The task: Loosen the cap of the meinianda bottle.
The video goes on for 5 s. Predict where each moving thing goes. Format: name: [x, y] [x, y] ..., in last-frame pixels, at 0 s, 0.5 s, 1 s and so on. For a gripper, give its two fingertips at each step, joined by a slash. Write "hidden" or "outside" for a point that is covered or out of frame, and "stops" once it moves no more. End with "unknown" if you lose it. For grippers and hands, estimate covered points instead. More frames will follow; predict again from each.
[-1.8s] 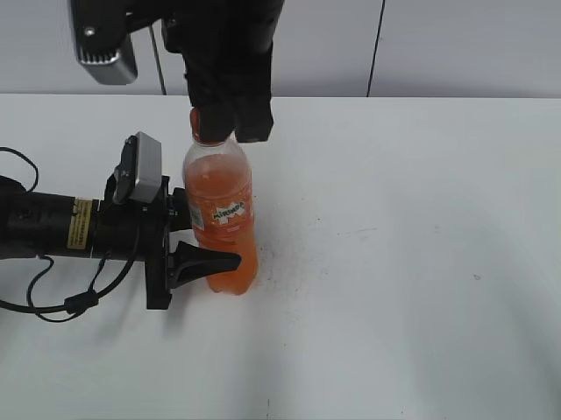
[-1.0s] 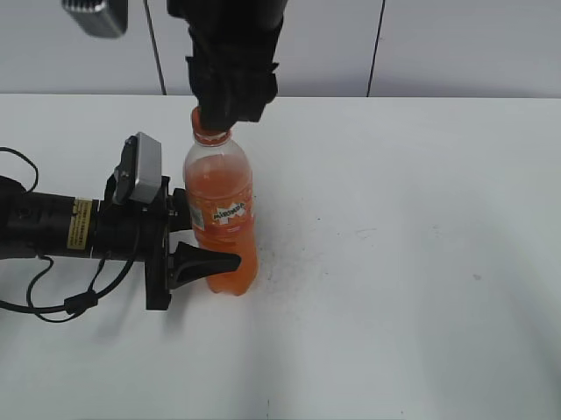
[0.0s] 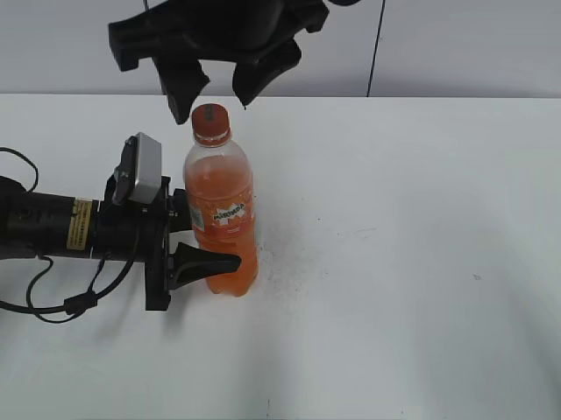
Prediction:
orange bottle cap: [210, 121] [212, 121] [212, 121] hidden hidden hidden [299, 1] hidden hidden hidden [404, 230]
robot's right gripper: [186, 109]/[239, 94] [197, 117]/[226, 109] [202, 123]/[218, 102] [214, 126]/[208, 99] [216, 122]/[210, 95] [218, 80]/[221, 52] outside outside [436, 93]/[461, 88] [410, 203]/[432, 200] [396, 227]/[416, 225]

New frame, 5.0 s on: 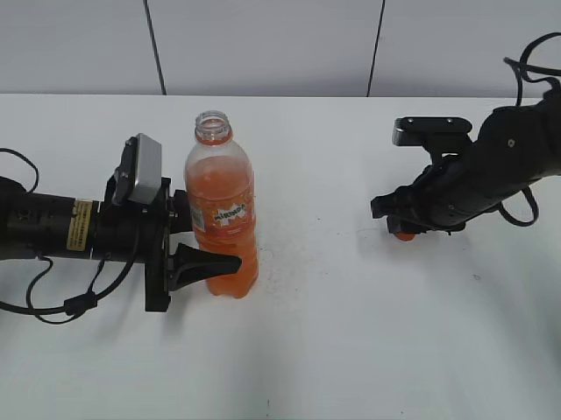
orange bottle cap: [404, 230] [402, 243] [390, 246] stops
robot's left gripper: [233, 232]/[236, 259] [233, 232]/[236, 259] [233, 231]/[236, 260] [234, 225]/[237, 266] [193, 233]/[191, 273] [150, 186]/[157, 219] [30, 80]/[67, 87] outside outside/[1, 147] outside outside
robot's right gripper: [396, 227]/[416, 225] [394, 242]/[413, 240] [383, 244]/[427, 240] [384, 243]/[428, 239] [387, 230]/[431, 226] [394, 201]/[440, 194] [407, 146]/[454, 131] [453, 92]/[507, 73] [557, 115]/outside outside outside

